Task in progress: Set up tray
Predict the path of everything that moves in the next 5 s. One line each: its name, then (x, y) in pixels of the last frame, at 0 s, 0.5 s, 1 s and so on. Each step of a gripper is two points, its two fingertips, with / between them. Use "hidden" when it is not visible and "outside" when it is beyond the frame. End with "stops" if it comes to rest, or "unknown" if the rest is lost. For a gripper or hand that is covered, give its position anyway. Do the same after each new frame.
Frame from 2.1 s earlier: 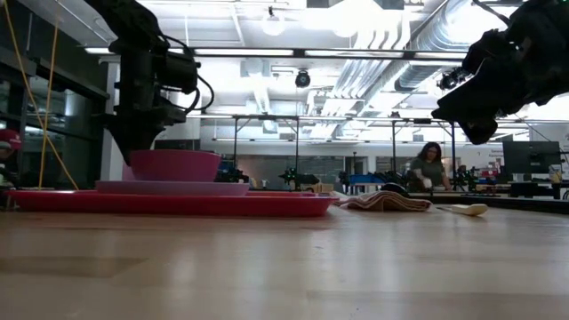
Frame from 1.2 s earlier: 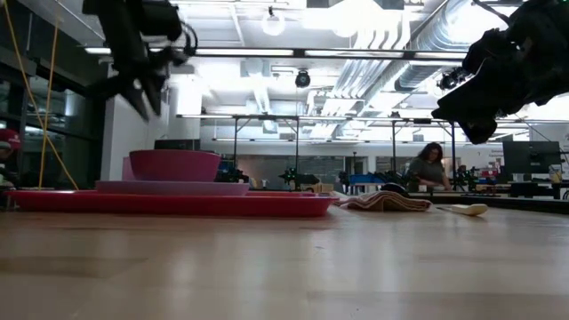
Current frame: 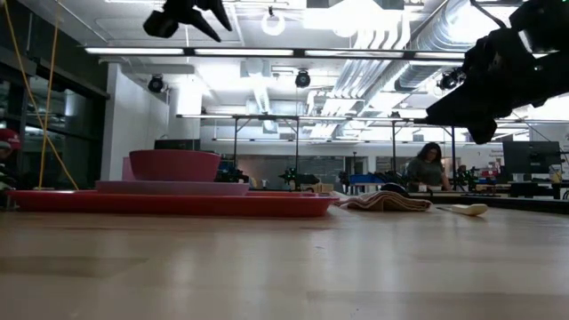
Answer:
robot's left gripper: (219, 43)/(229, 31) (257, 41)/(267, 27) (278, 45)/(287, 32) (260, 58)/(270, 46) (270, 38)/(279, 24) (218, 22)/(226, 9) (171, 14)/(179, 3) (142, 25)/(149, 14) (119, 46)/(126, 35) (114, 45)/(120, 34) (113, 45)/(120, 34)
robot's right gripper: (427, 115)/(426, 120) (428, 113)/(427, 119) (425, 116)/(425, 121) (411, 97)/(412, 102) (383, 127)/(384, 130) (352, 140)/(355, 143) (347, 154)/(351, 156) (340, 166)/(347, 170) (341, 168)/(351, 172) (366, 179)/(376, 180) (365, 179)/(375, 181)

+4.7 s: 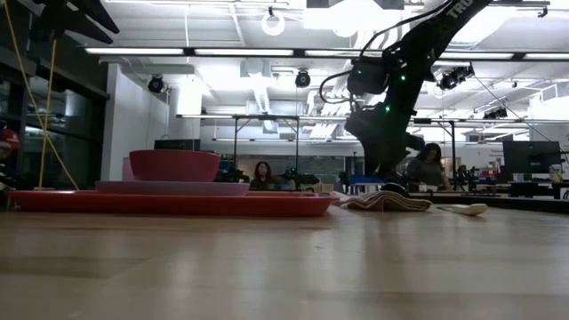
robot's left gripper: (113, 46)/(120, 34) (116, 43)/(123, 32) (116, 43)/(123, 32) (116, 44)/(123, 32) (116, 44)/(123, 32) (116, 44)/(123, 32) (116, 44)/(123, 32) (117, 43)/(123, 32) (116, 44)/(123, 33) (118, 44)/(124, 33) (121, 5)/outside
robot's right gripper: (366, 179)/(377, 180) (367, 188)/(377, 189) (373, 219)/(383, 219) (375, 221)/(380, 221) (371, 210)/(377, 210) (386, 195)/(397, 196) (388, 208)/(400, 209) (384, 213)/(396, 215) (364, 209)/(376, 212) (373, 218)/(379, 219) (379, 223)/(379, 223)

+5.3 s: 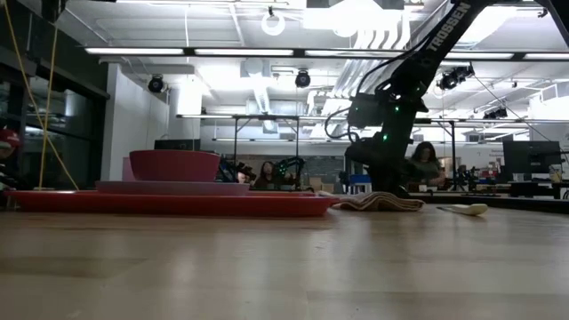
folded striped cloth napkin: (373, 201) (364, 203) (363, 203) (363, 193) (360, 178) (345, 157) (318, 130) (296, 116) (292, 156) (293, 173) (298, 178)
robot's left gripper: (119, 3)/outside (138, 35)/(139, 21) (141, 60)/(142, 47) (141, 78)/(143, 66) (136, 97)/(139, 85) (124, 117)/(129, 105) (109, 134)/(114, 124) stops
robot's right gripper: (376, 220)/(376, 220) (369, 206)/(369, 206) (367, 205)/(367, 205) (359, 184)/(359, 184) (352, 154)/(352, 154) (334, 126)/(334, 126) (315, 90)/(315, 90) (288, 69)/(288, 69) (280, 107)/(280, 107) (293, 145)/(293, 145) (297, 154)/(297, 154)

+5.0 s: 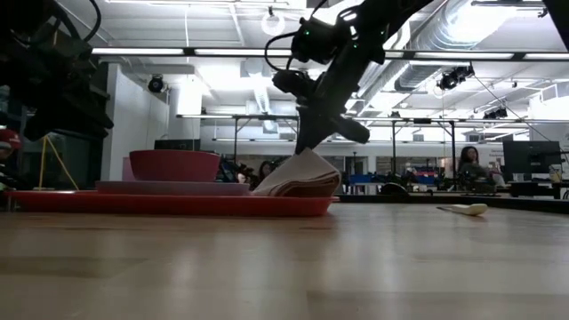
folded striped cloth napkin: (298, 178) (304, 181) (310, 185) (310, 188) (308, 190) (306, 192) (299, 193) (291, 194) (288, 194) stops
robot's right gripper: (297, 154)/(297, 154) (304, 164)/(304, 164) (312, 174)/(312, 174) (313, 183)/(313, 183) (305, 179)/(305, 179) (318, 184)/(318, 184) (317, 185)/(317, 185) (304, 193)/(304, 193) (303, 197)/(303, 197) (301, 193)/(304, 195) (296, 190)/(305, 195)

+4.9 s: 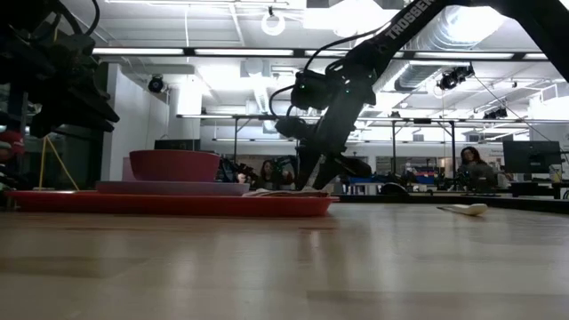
robot's right gripper: (298, 191)/(306, 196) (300, 188)/(306, 192) (297, 186)/(301, 188) (294, 185)/(297, 187) (295, 189)/(298, 191) (292, 202)/(295, 203) (293, 203)/(295, 204) (291, 202)/(293, 204) (291, 202)/(294, 203) (286, 191)/(289, 192) (299, 156)/(301, 156)

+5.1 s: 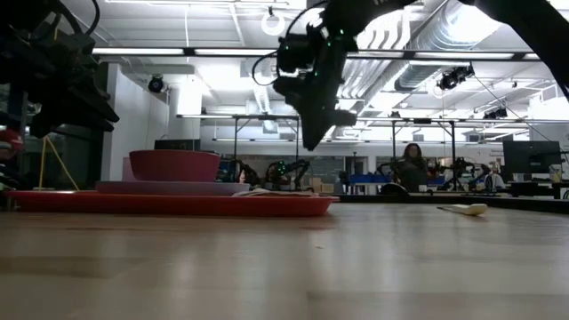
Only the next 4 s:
robot's left gripper: (112, 131)/(117, 120) (122, 119)/(126, 109) (135, 98)/(138, 89) (135, 96)/(136, 86) (133, 98)/(134, 87) (133, 97)/(133, 86) (133, 97)/(133, 86) (132, 97)/(133, 86) (130, 101)/(131, 90)
robot's right gripper: (306, 148)/(307, 149) (322, 137)/(324, 137) (337, 104)/(339, 105) (379, 64)/(381, 64) (427, 69)/(430, 69) (465, 82)/(467, 83) (488, 110)/(490, 111) (528, 128)/(532, 130) (561, 124)/(567, 126)

